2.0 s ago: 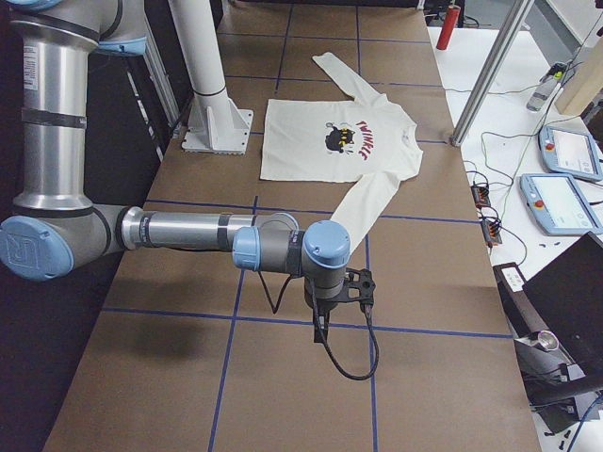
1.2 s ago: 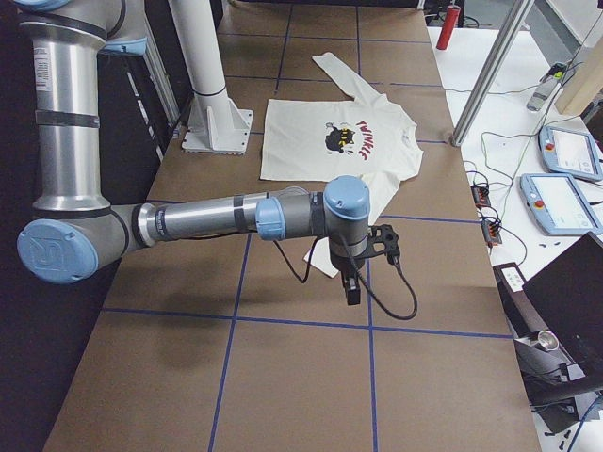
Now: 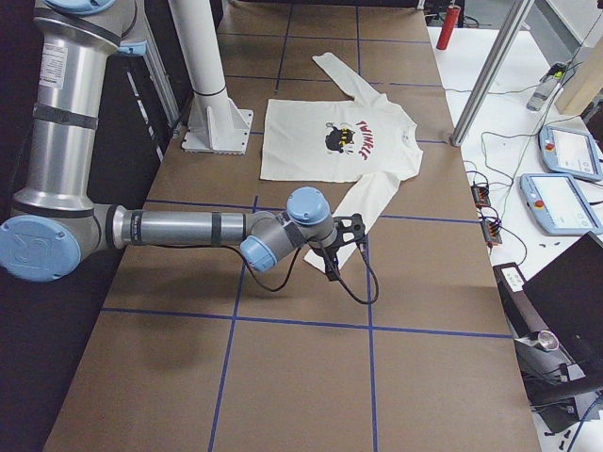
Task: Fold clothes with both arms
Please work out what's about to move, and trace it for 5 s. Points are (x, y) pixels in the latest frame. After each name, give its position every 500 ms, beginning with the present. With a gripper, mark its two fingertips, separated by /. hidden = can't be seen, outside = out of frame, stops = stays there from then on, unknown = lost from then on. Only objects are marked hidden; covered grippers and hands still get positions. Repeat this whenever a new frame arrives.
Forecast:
white printed long-sleeve shirt: (345, 149) (345, 149) (345, 149) (345, 149) (345, 149) (345, 149) (345, 149) (344, 146) (343, 140) (343, 134) (341, 134)
robot's right gripper: (334, 247)/(338, 275) (333, 256)/(333, 276) (336, 260)/(336, 276) (334, 262)/(334, 278) (333, 262)/(334, 277) (336, 265)/(336, 265) (343, 245)/(343, 246) (361, 192)/(361, 192) (383, 114)/(383, 114) (385, 72)/(385, 72) (375, 79)/(375, 79)

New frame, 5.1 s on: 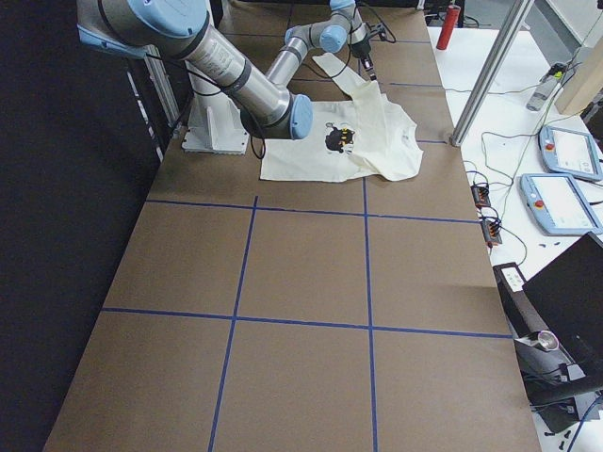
robot's left gripper: outside outside outside outside (379, 7)/(370, 14) (353, 22)/(344, 30) (333, 42)/(322, 49) (324, 50)/(312, 57) (323, 52)/(310, 59) stops
robot's right gripper: (374, 80)/(374, 80) (370, 80)/(370, 81) (370, 65)/(370, 73) (384, 57)/(384, 71) (405, 88)/(410, 103) (407, 129)/(416, 148) (397, 144)/(406, 165) (391, 147)/(400, 168) stops

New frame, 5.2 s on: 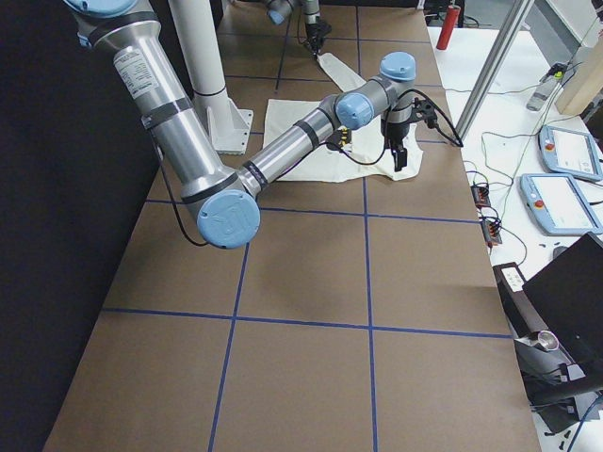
robot's left gripper: (318, 58)/(316, 60) (326, 52)/(326, 52) (357, 39)/(356, 40) (383, 40)/(383, 40) (391, 59)/(391, 59) (383, 95)/(383, 96) (378, 118)/(377, 121) (369, 124)/(368, 132) (368, 111)/(365, 119) (376, 73)/(369, 81) (388, 43)/(377, 52)
robot's right gripper: (389, 150)/(398, 171) (388, 151)/(397, 172) (389, 166)/(400, 187) (386, 187)/(399, 210) (386, 190)/(399, 213) (387, 190)/(400, 213) (388, 190)/(401, 213) (388, 190)/(400, 213) (386, 171)/(396, 194) (386, 141)/(391, 161) (394, 127)/(394, 142)

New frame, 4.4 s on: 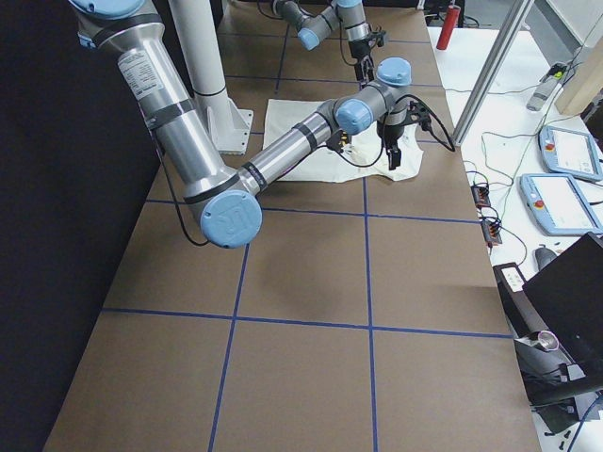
robot's left gripper: (373, 83)/(366, 91) (385, 51)/(376, 60) (390, 30)/(378, 39) stops
robot's right gripper: (385, 148)/(392, 169) (392, 131)/(394, 147) (395, 121)/(392, 133) (394, 124)/(390, 133) (390, 137)/(388, 145) (389, 142)/(389, 147) (391, 140)/(392, 142) (392, 140)/(392, 141) (390, 140)/(392, 146) (390, 143)/(392, 148) (393, 142)/(393, 142)

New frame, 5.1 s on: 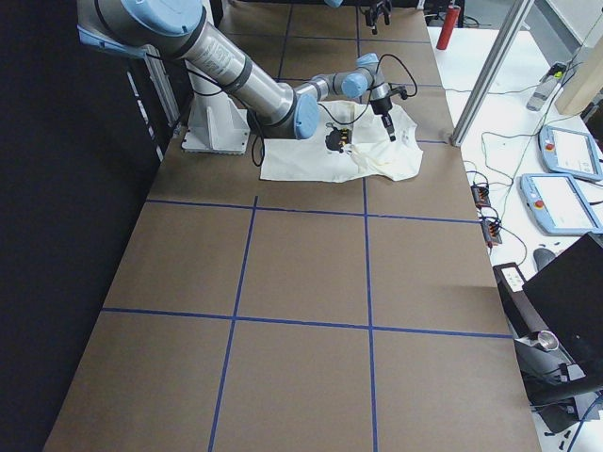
robot's left gripper: (387, 26)/(376, 35) (387, 26)/(376, 35) (387, 26)/(376, 35) (388, 26)/(376, 35) (386, 26)/(376, 35) (362, 34)/(356, 41) (327, 59)/(325, 64) (293, 87)/(294, 90) (278, 94)/(279, 98) (274, 97)/(275, 101) (273, 98)/(274, 103)
robot's right gripper: (393, 141)/(393, 141) (387, 148)/(387, 148) (377, 158)/(377, 158) (370, 163)/(371, 166) (367, 157)/(369, 164) (349, 137)/(352, 153) (320, 145)/(317, 167) (297, 149)/(289, 170) (291, 148)/(283, 169) stops

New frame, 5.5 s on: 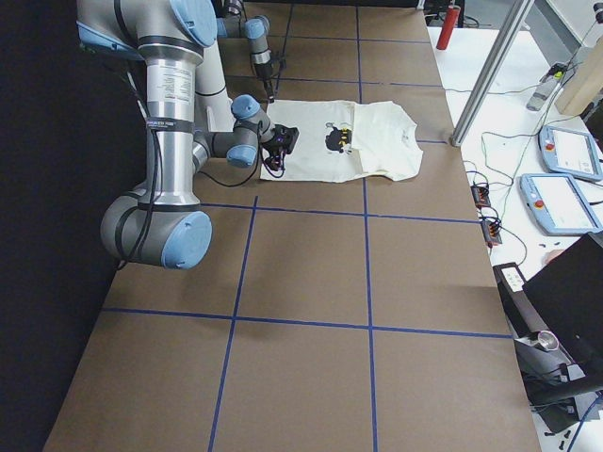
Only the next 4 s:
robot's right gripper: (292, 148)/(284, 169) (292, 148)/(284, 169) (292, 150)/(284, 170) (288, 159)/(278, 176) (280, 166)/(271, 180) (271, 170)/(262, 182) (268, 171)/(260, 181) (267, 172)/(261, 180) (265, 175)/(264, 176)

